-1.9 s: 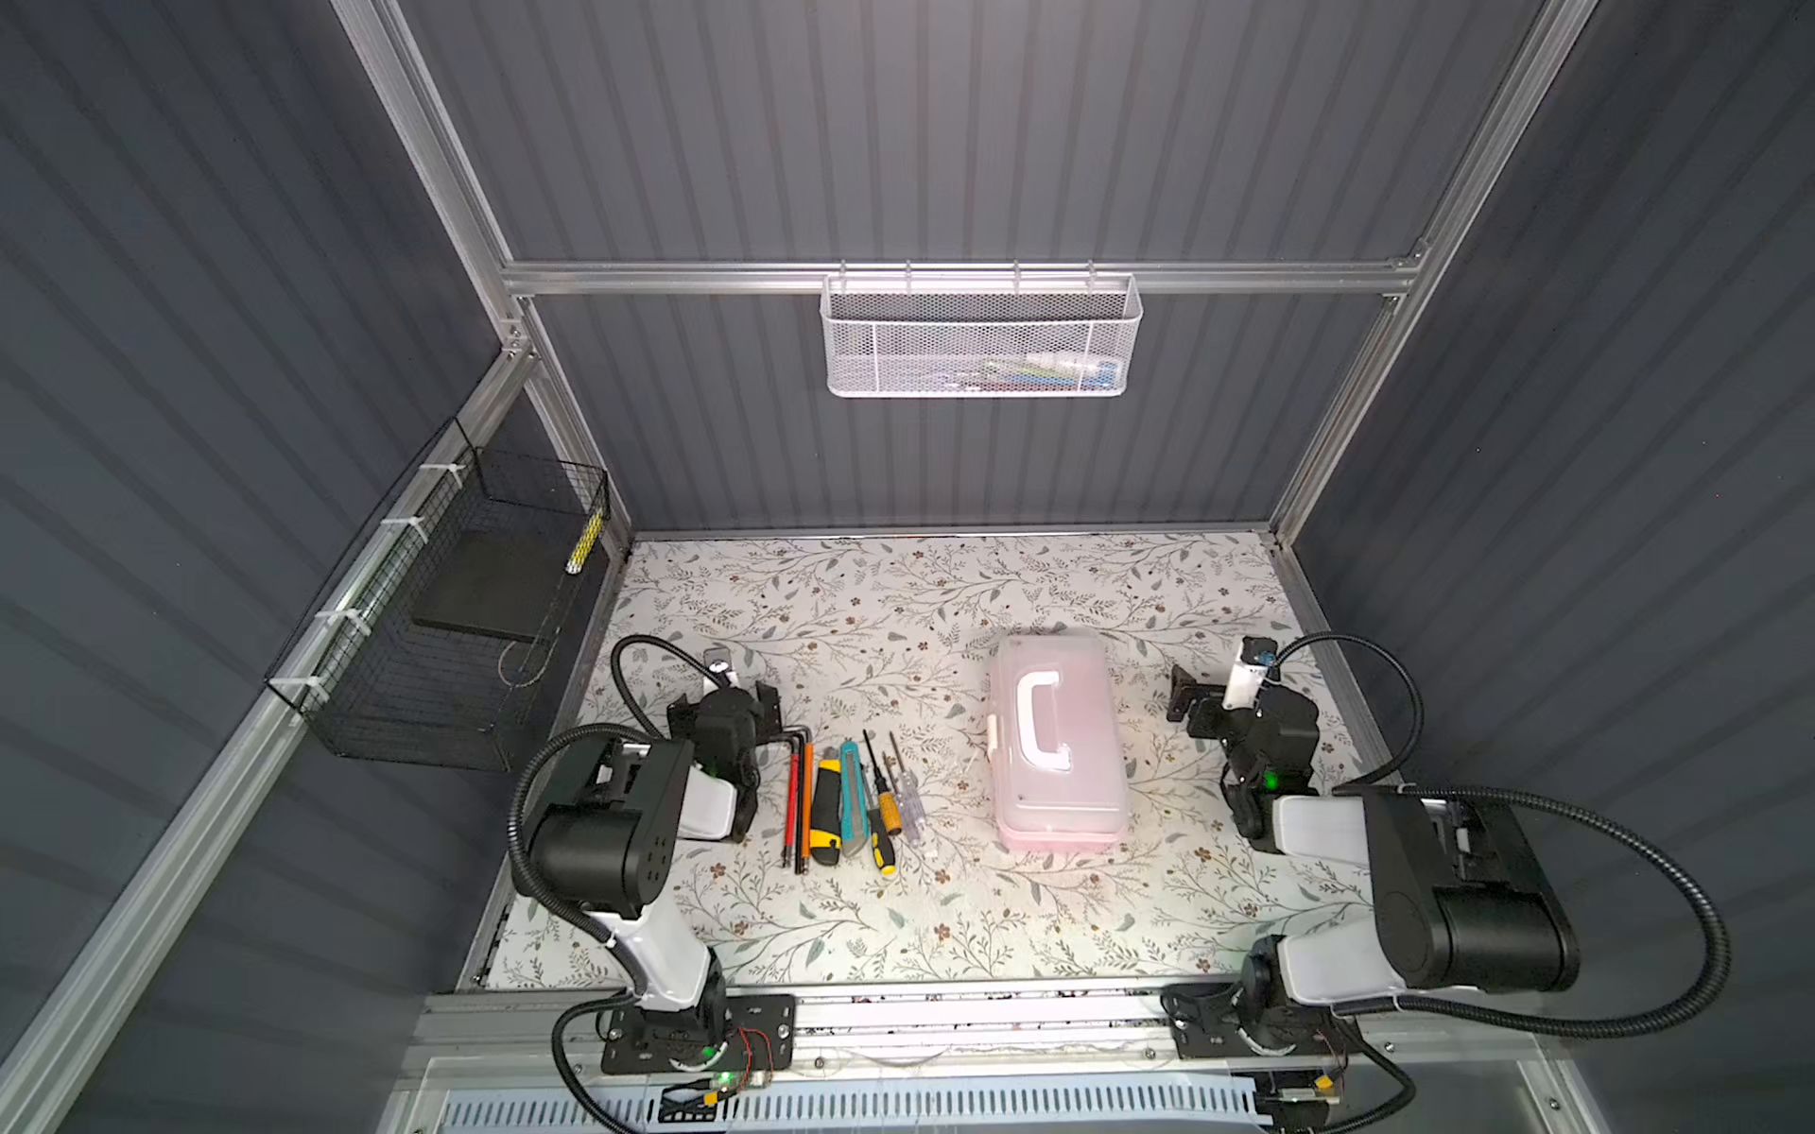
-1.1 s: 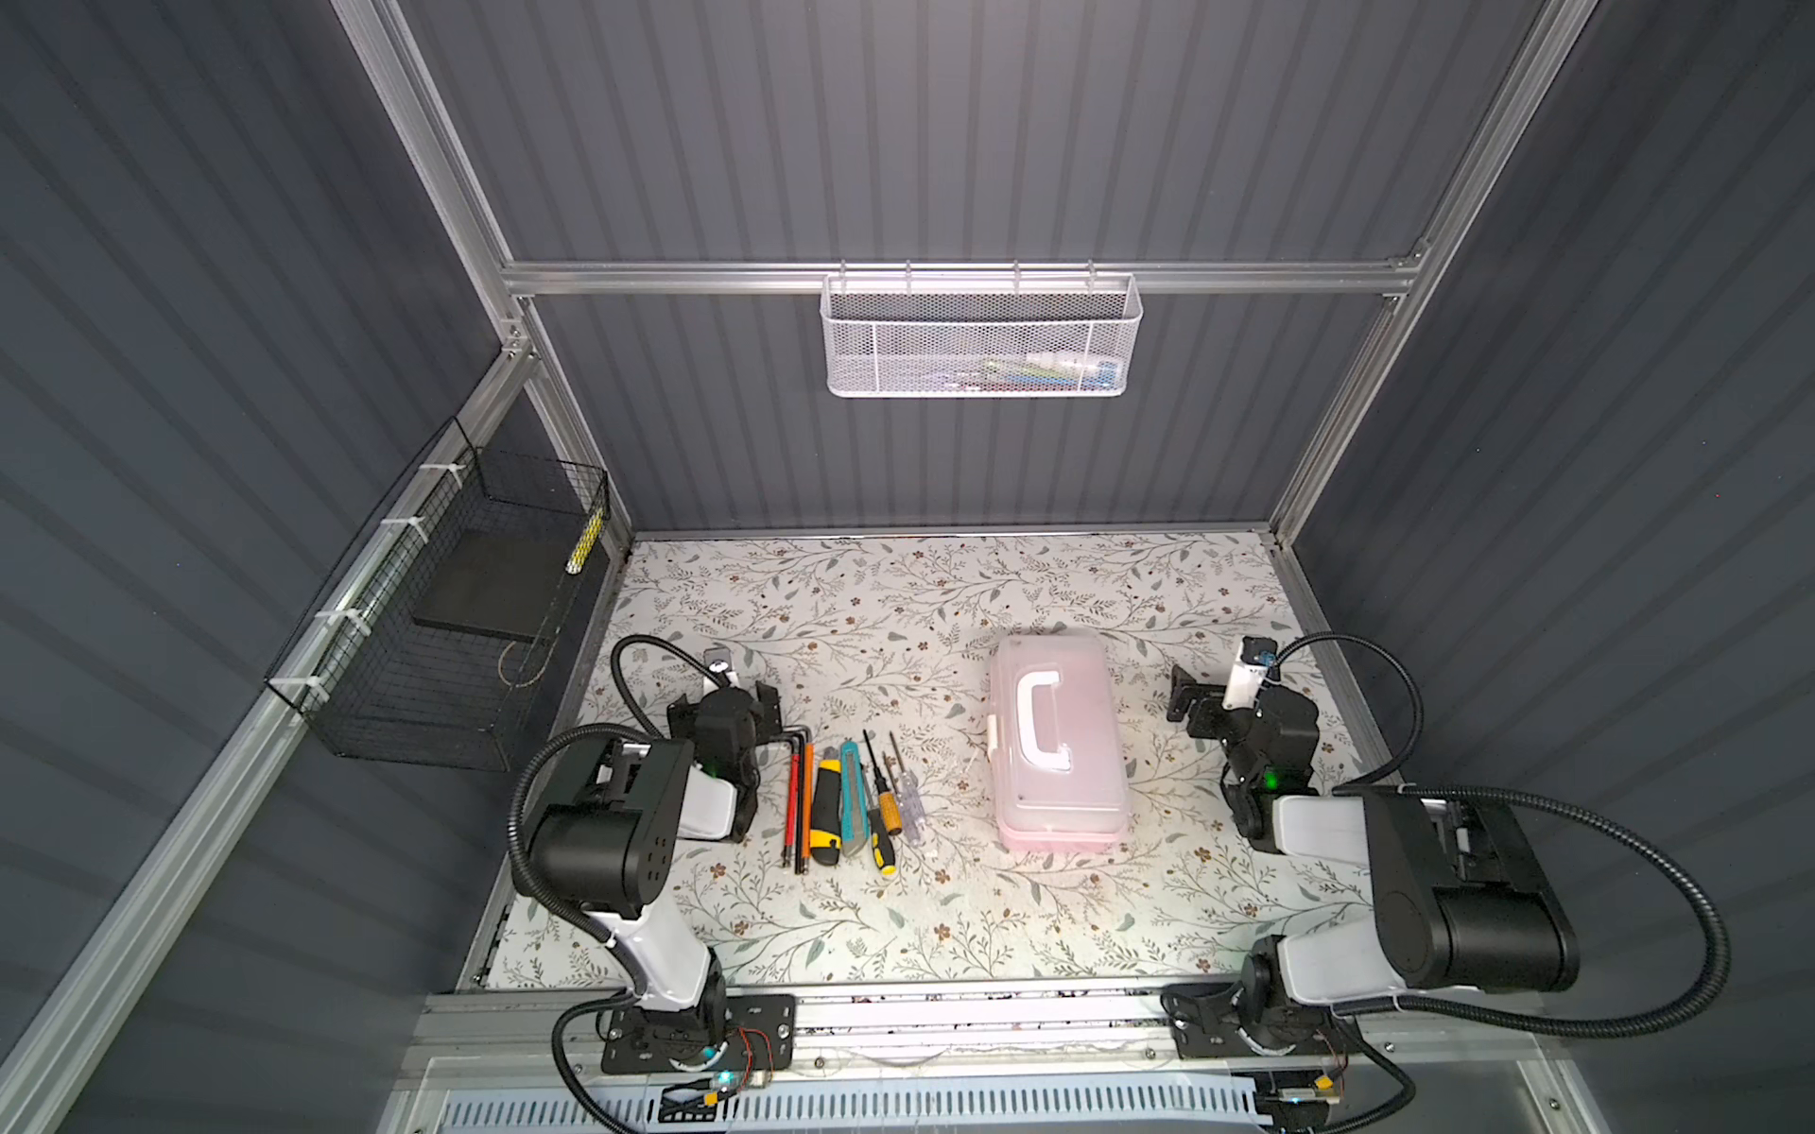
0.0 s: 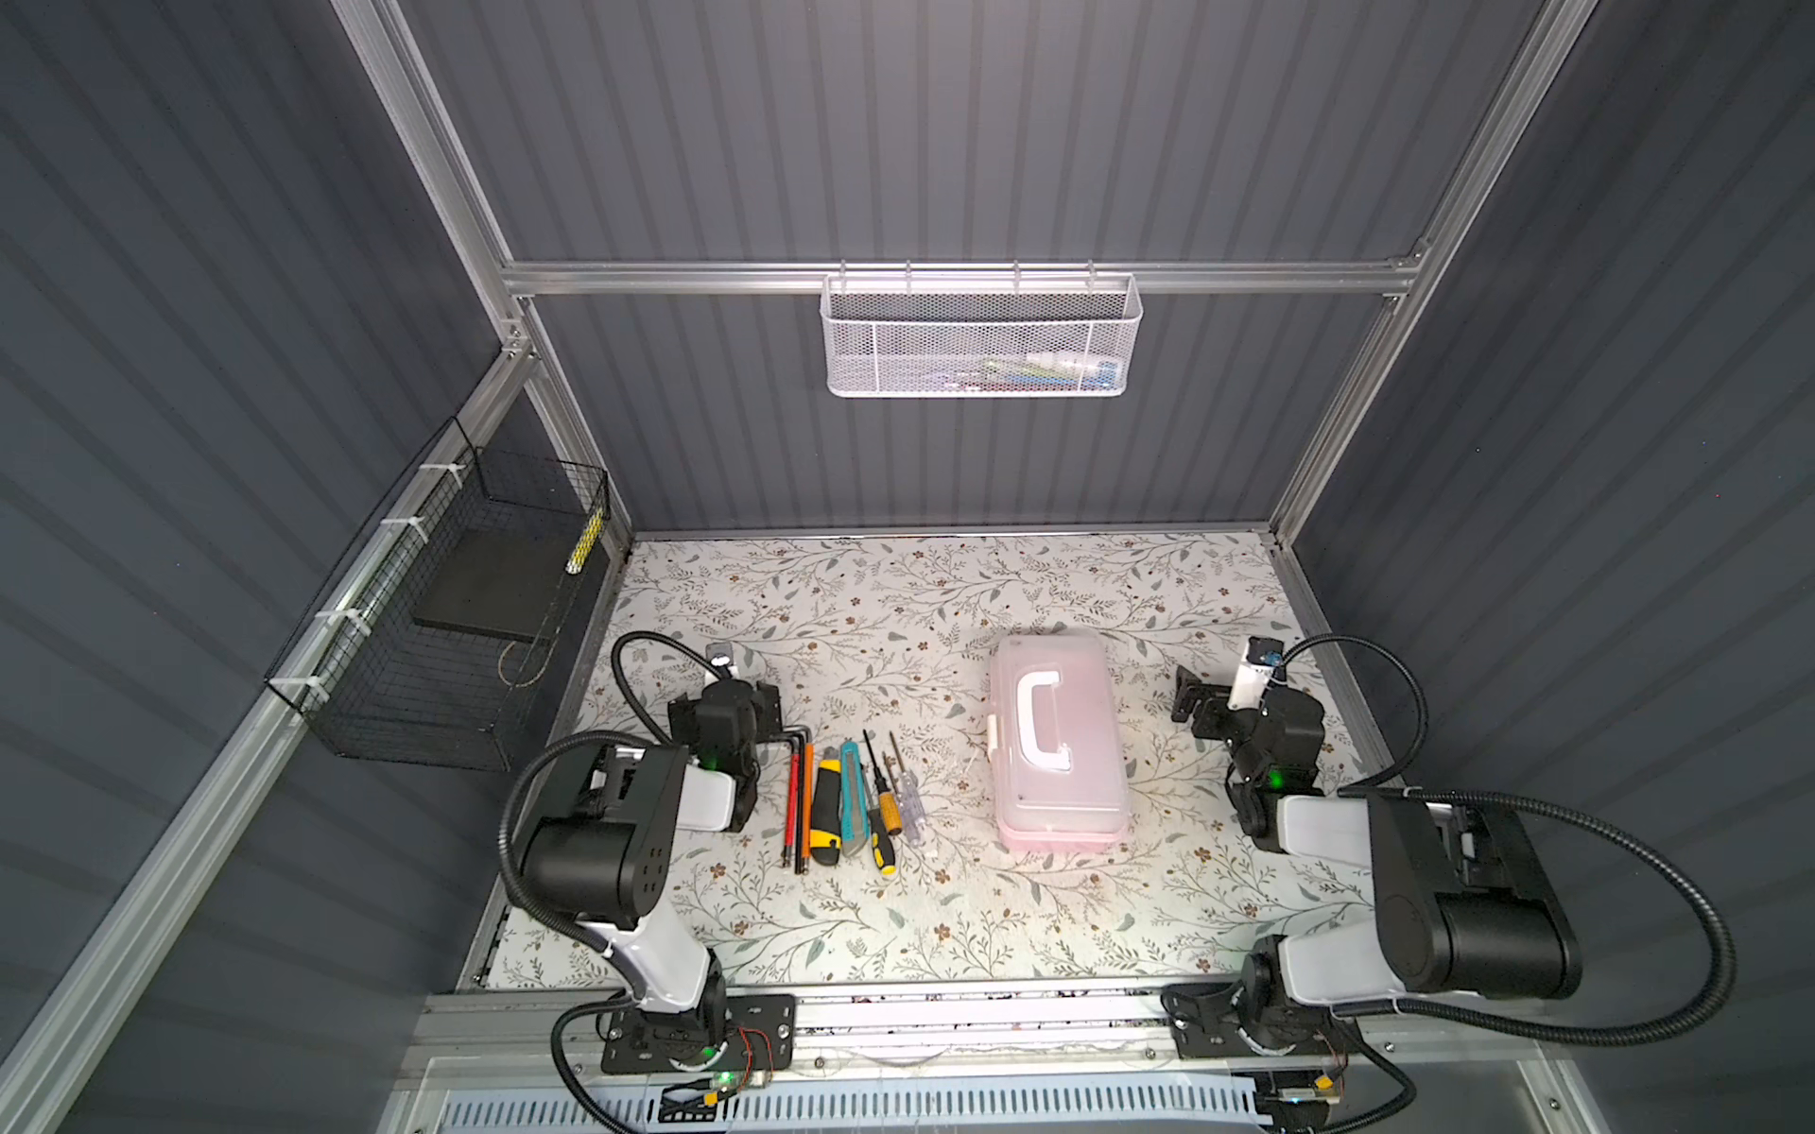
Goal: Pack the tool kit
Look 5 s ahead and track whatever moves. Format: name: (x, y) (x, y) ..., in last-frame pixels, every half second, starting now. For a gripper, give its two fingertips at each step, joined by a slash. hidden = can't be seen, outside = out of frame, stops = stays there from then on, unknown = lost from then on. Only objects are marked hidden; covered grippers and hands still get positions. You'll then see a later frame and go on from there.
robot's left gripper: (689, 696)/(756, 686) (663, 674)/(731, 651) (761, 662)/(831, 650) (857, 689)/(907, 683) (922, 720)/(967, 718) (944, 716)/(990, 717) (951, 730)/(995, 731) (946, 732)/(991, 733) (947, 716)/(994, 720) (955, 692)/(988, 685) (972, 708)/(996, 696)
robot's right gripper: (1184, 664)/(1251, 667) (1208, 611)/(1283, 629) (1140, 609)/(1220, 622) (1060, 670)/(1102, 675) (1020, 699)/(1045, 705) (1005, 709)/(1030, 716) (997, 703)/(1015, 713) (1002, 705)/(1010, 710) (1016, 696)/(1019, 699) (1029, 692)/(1030, 695) (1039, 690)/(1039, 694)

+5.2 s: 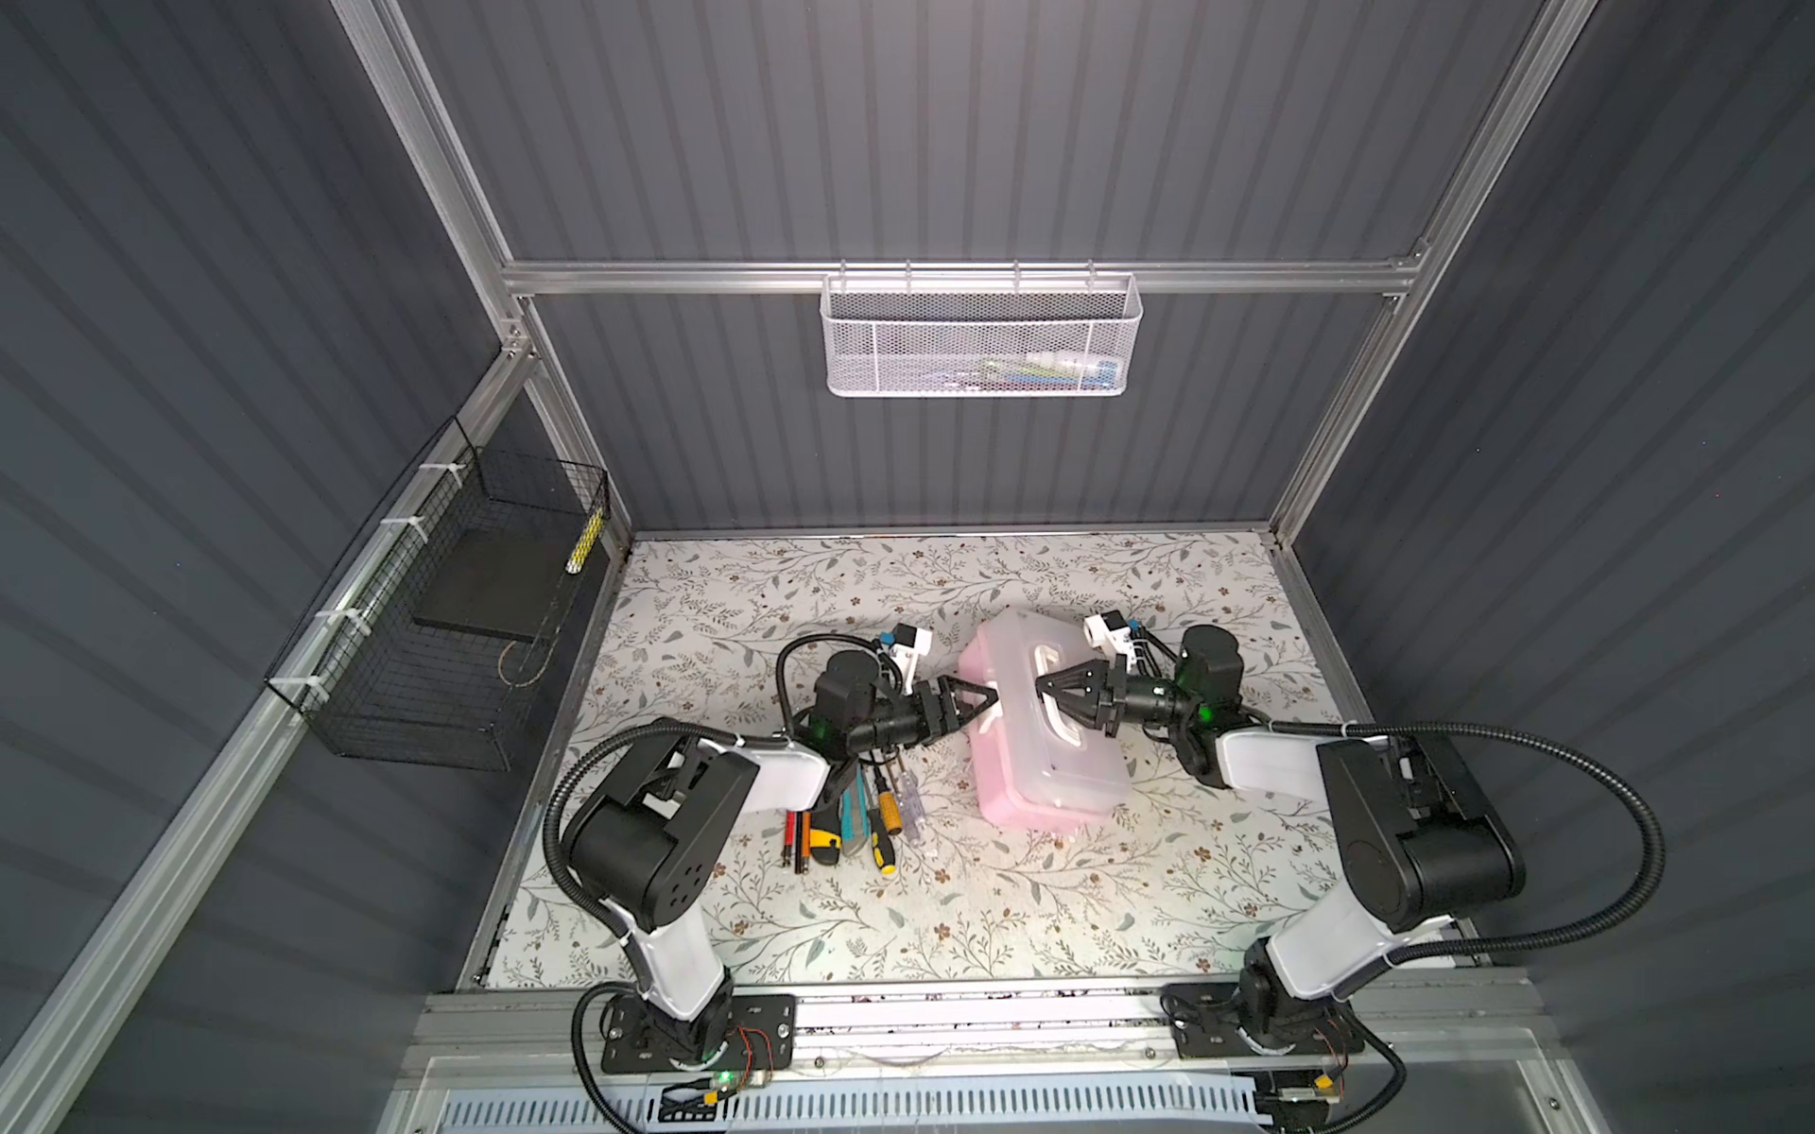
robot's left gripper: (976, 710)/(998, 698) (982, 704)/(995, 687) (982, 697)/(988, 677) (922, 682)/(960, 669) (905, 717)/(951, 707) (914, 705)/(961, 696) (937, 726)/(984, 721) (921, 734)/(968, 727) (920, 692)/(971, 688) (954, 660)/(997, 654) (971, 665)/(1009, 656)

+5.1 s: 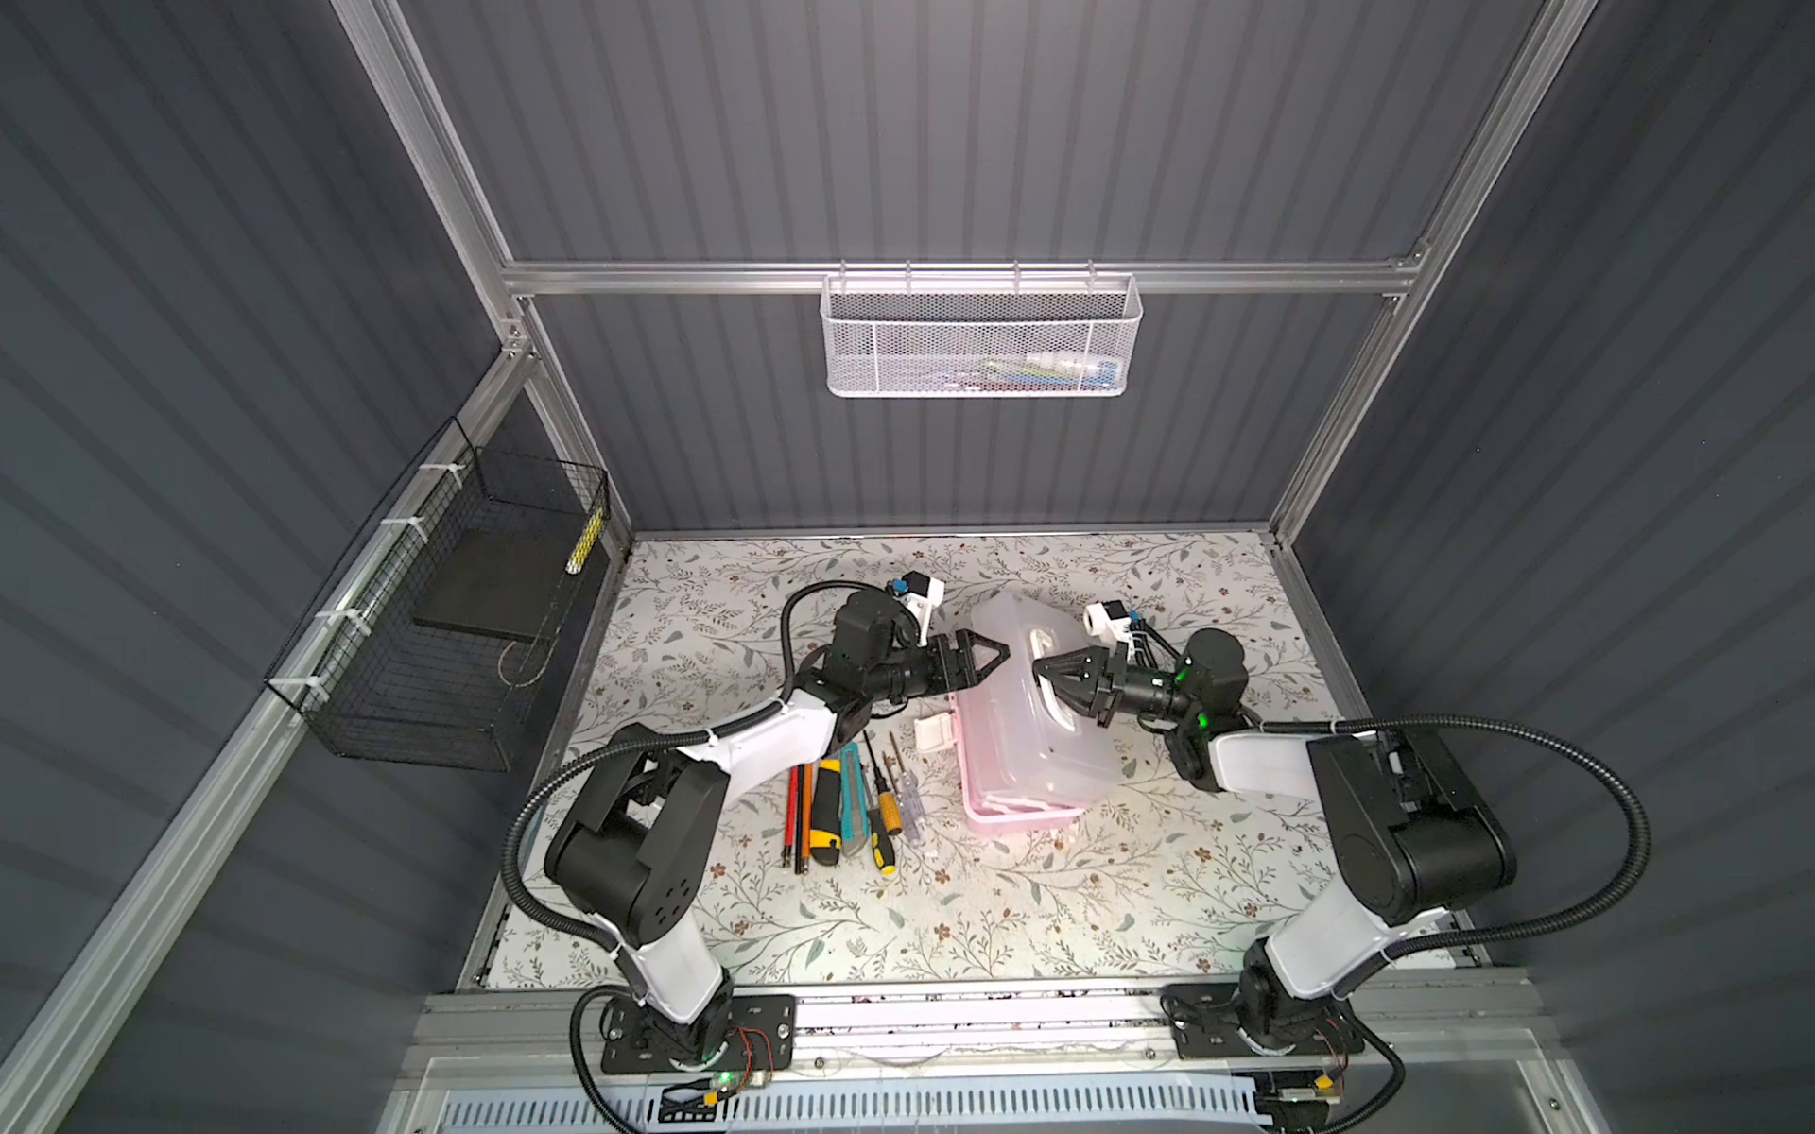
pink toolbox with clear lid: (1038, 712) (1041, 712) (1042, 714) (1044, 717) (1058, 725) (1071, 726) (1087, 728) (1106, 731) stops
robot's left gripper: (973, 663)/(1010, 654) (991, 652)/(1026, 642) (1005, 644)/(1040, 635) (1016, 637)/(1053, 629) (1079, 617)/(1118, 613) (1100, 615)/(1151, 615) (1092, 588)/(1147, 595) (971, 611)/(1031, 612) (855, 670)/(918, 671) (792, 750)/(825, 746) (774, 780)/(796, 774)
robot's right gripper: (1035, 673)/(1035, 677) (1038, 672)/(1037, 683) (1043, 650)/(1053, 663) (1095, 641)/(1127, 657) (1178, 672)/(1220, 696) (1199, 689)/(1244, 715) (1205, 670)/(1256, 693) (1129, 673)/(1175, 681) (1088, 685)/(1135, 687) (1035, 701)/(1077, 701) (1025, 708)/(1066, 710)

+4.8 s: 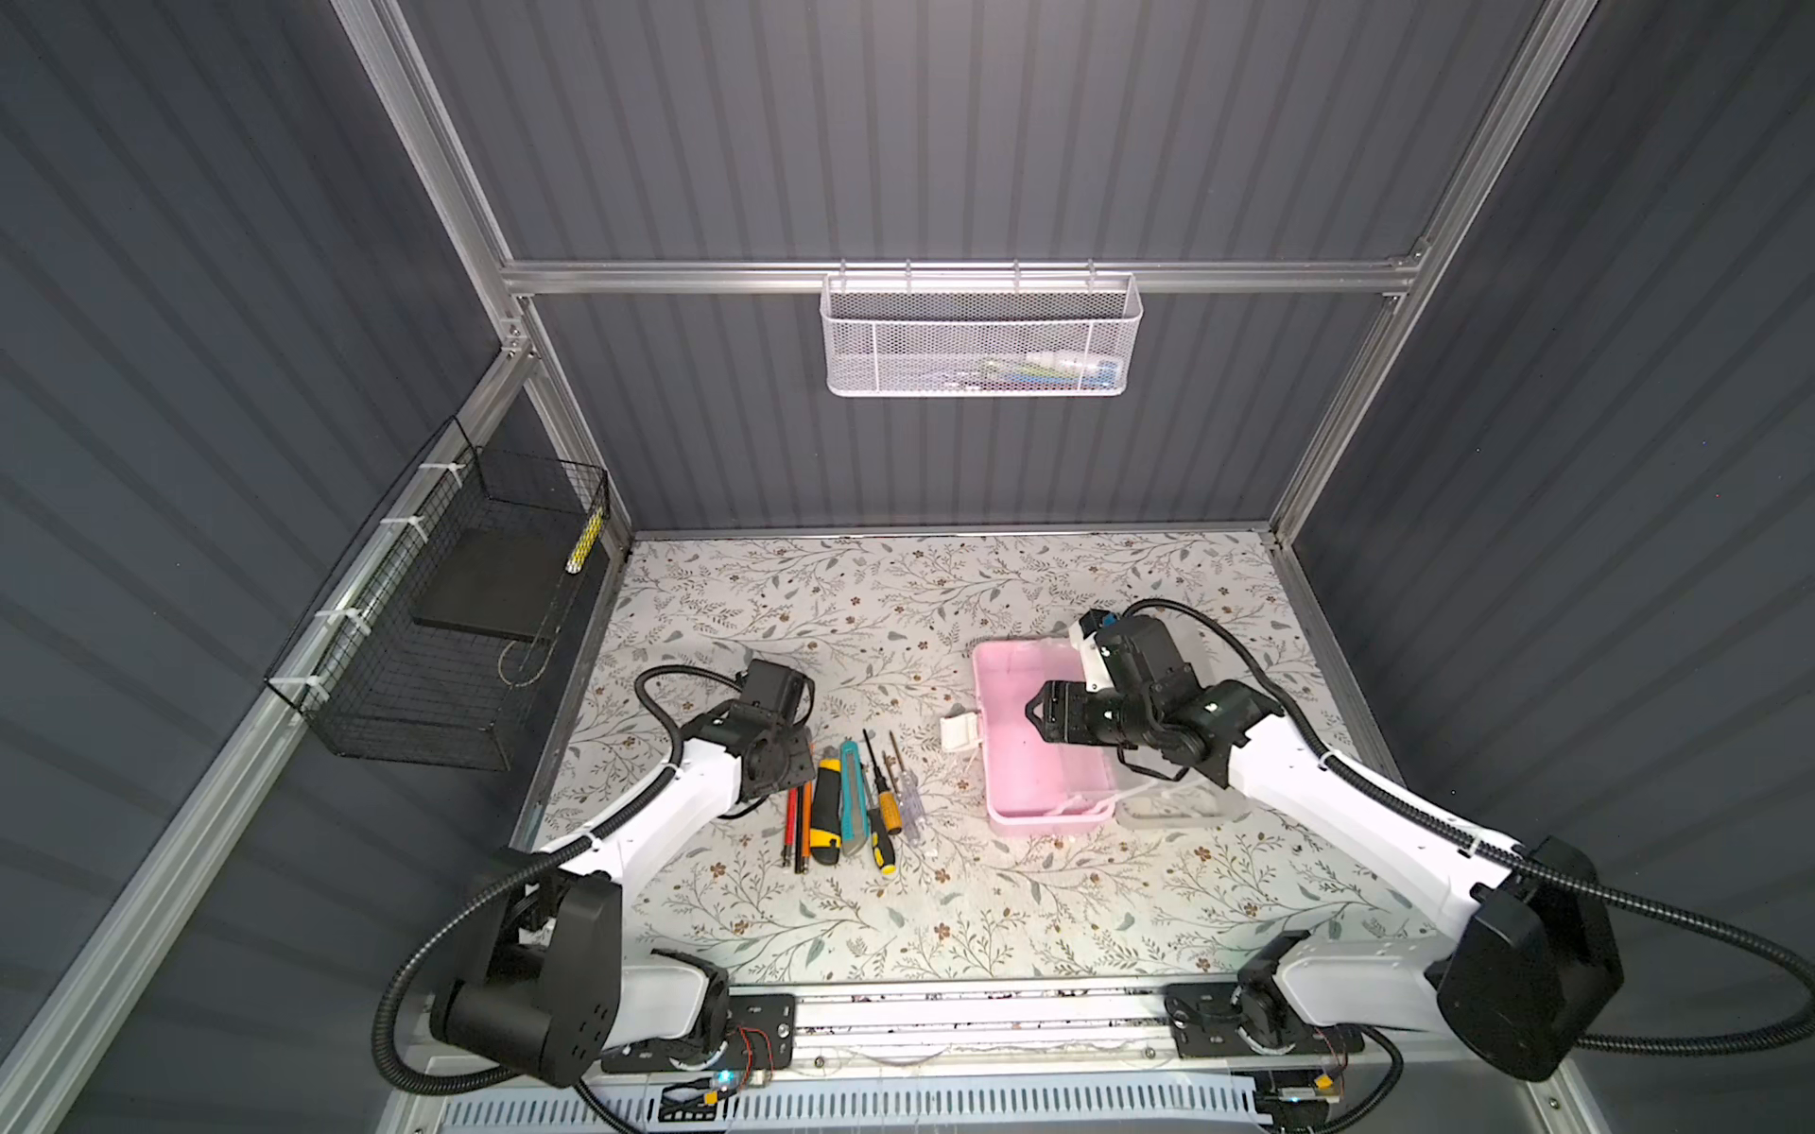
red hex key: (788, 799) (788, 799) (788, 799) (791, 797) (787, 790) (866, 767) (966, 741) (1030, 729) (1038, 737) stops
robot's left gripper: (771, 772)/(792, 766) (779, 780)/(800, 774) (779, 783)/(798, 777) (783, 780)/(793, 777) (780, 778)/(786, 776) (886, 661)/(892, 660) (1001, 690)/(1006, 689) (1025, 699)/(1030, 697) (1036, 712)/(1042, 710) (1025, 713)/(1053, 706) (1009, 651)/(1055, 645)
robot's right gripper: (1026, 706)/(1068, 708) (1023, 710)/(1065, 712) (1018, 710)/(1059, 713) (1015, 714)/(1055, 717) (1013, 713)/(1054, 715) (1047, 675)/(1085, 684) (1083, 679)/(1119, 691) (1093, 699)/(1130, 712) (1091, 698)/(1129, 712) (1088, 699)/(1126, 713) (1090, 675)/(1128, 686)

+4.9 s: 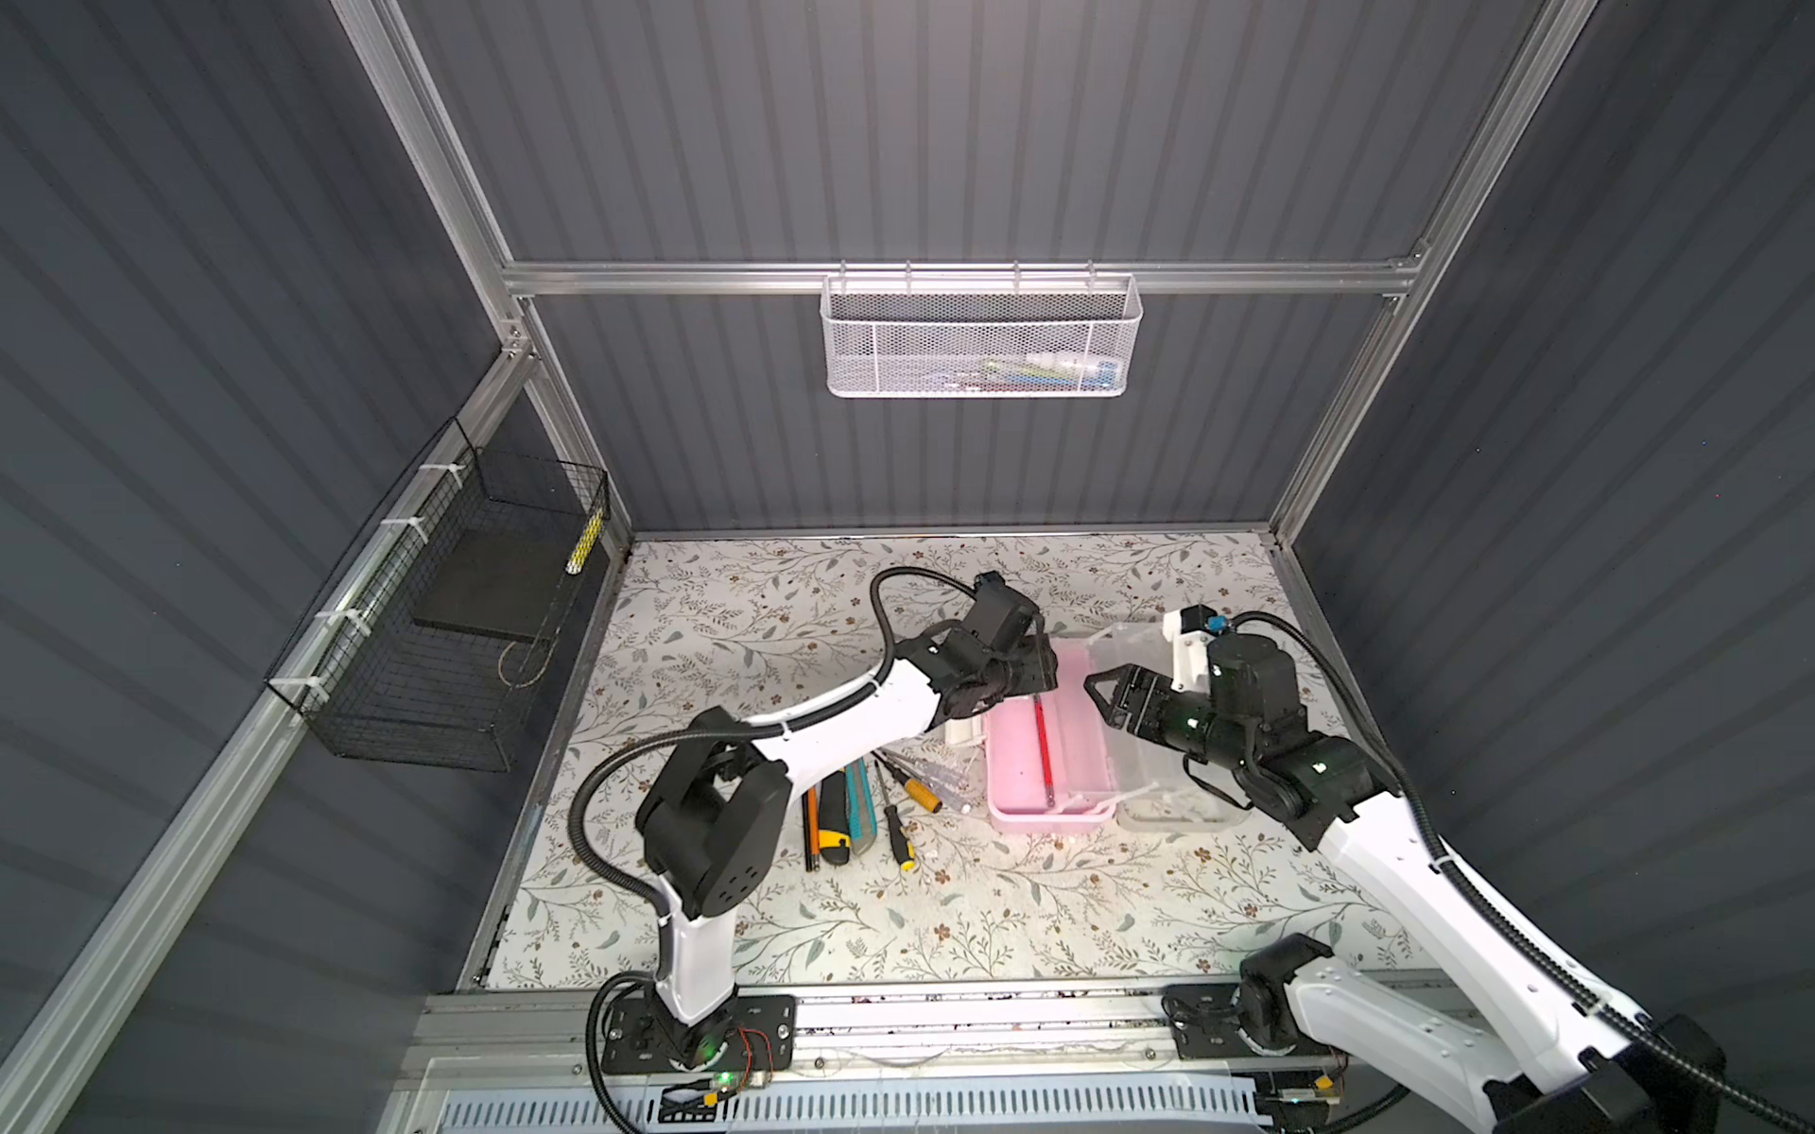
robot's left gripper: (1012, 669)/(1056, 661) (935, 668)/(984, 668) (846, 700)/(888, 695) (814, 735)/(844, 730) (780, 748)/(799, 742) (787, 769)/(801, 765) (787, 752)/(803, 747) (790, 771)/(805, 766) stops
robot's right gripper: (1088, 680)/(1126, 691) (1079, 691)/(1121, 696) (1046, 742)/(1094, 739) (1036, 759)/(1083, 756) (1009, 759)/(1054, 756) (1007, 761)/(1053, 759) stops

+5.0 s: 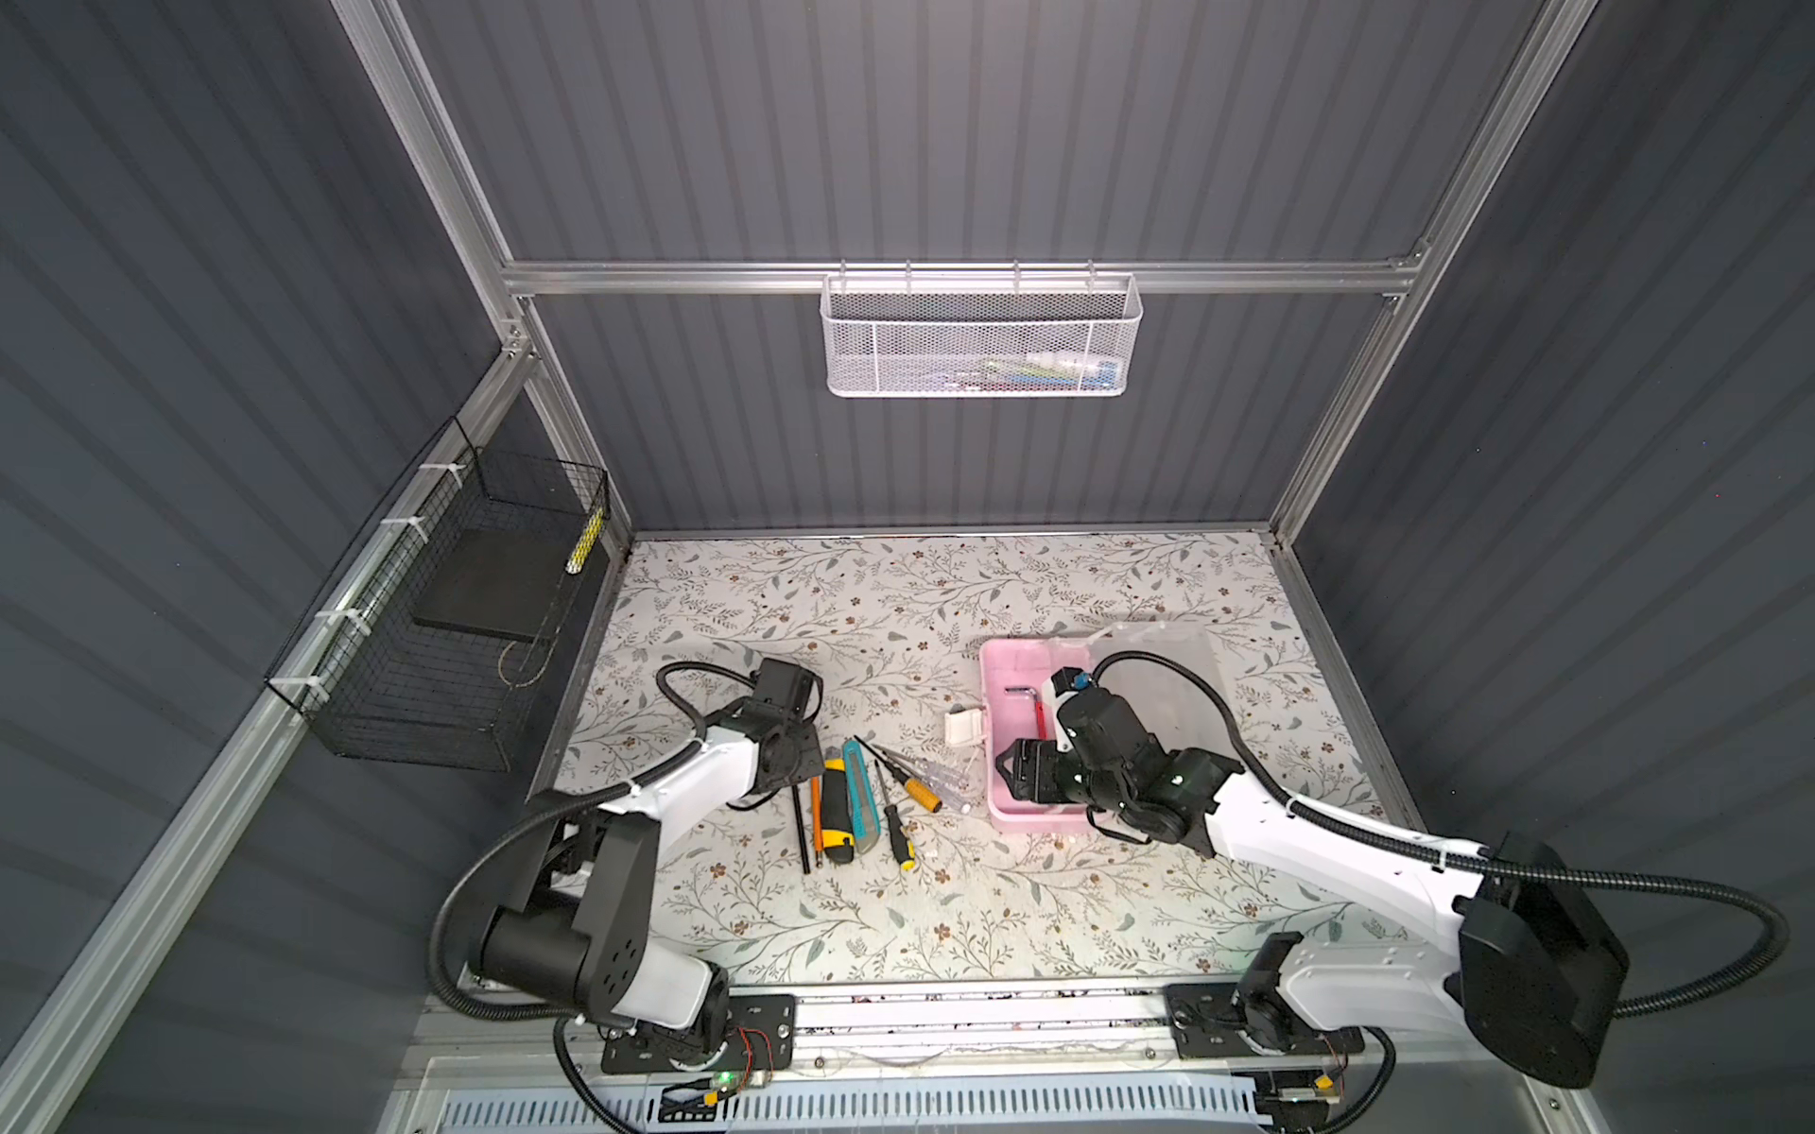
black hex key: (797, 802) (936, 750) (1012, 735) stops
robot's left gripper: (790, 764)/(794, 763) (922, 686)/(926, 686) (1023, 682)/(1027, 681) (1033, 693)/(1037, 693) (1021, 699)/(1042, 696) (955, 678)/(1009, 680) (824, 720)/(879, 714) (810, 748)/(838, 742) (804, 763)/(823, 758) stops
robot's right gripper: (996, 756)/(1039, 756) (1042, 713)/(1082, 720) (1085, 713)/(1126, 723) (1080, 731)/(1121, 740) (1079, 727)/(1122, 736) (1079, 709)/(1123, 716) (1082, 721)/(1128, 727) (1070, 728)/(1115, 733) stops

